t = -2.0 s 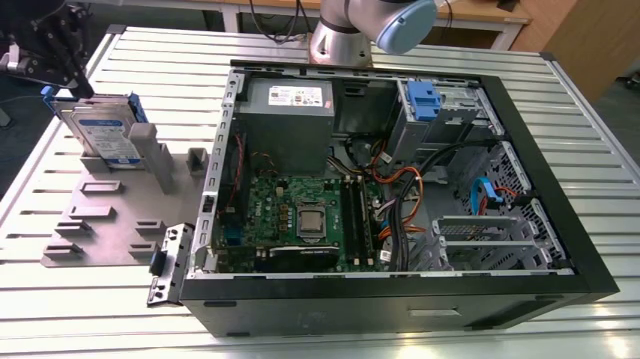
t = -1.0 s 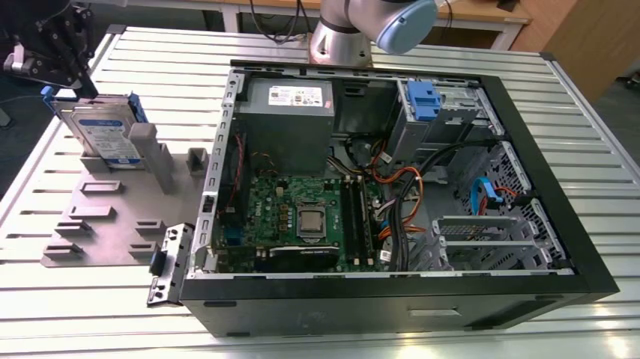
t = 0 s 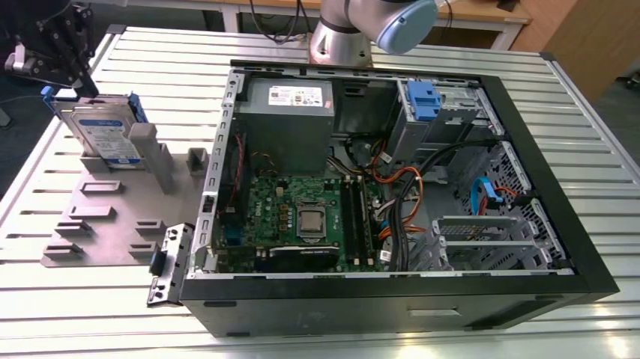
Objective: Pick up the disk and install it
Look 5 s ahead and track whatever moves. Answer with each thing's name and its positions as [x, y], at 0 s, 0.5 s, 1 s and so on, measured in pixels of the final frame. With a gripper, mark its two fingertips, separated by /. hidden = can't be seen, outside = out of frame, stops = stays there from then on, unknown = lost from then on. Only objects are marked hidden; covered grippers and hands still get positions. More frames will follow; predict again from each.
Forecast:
gripper: [96, 103]/[95, 103] [96, 104]/[96, 104] [96, 104]/[96, 105] [96, 105]/[96, 105] [96, 104]/[96, 104] [96, 104]/[96, 104] [97, 102]/[94, 107] [100, 97]/[91, 111] [102, 92]/[88, 114] stops

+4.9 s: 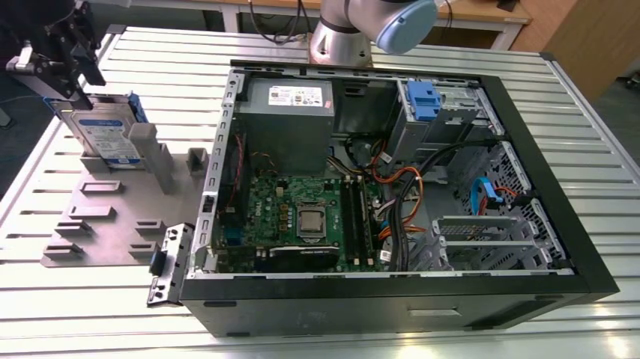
gripper: [103, 94]/[91, 116] [104, 96]/[93, 118] [104, 99]/[94, 121] [105, 103]/[97, 125] stops

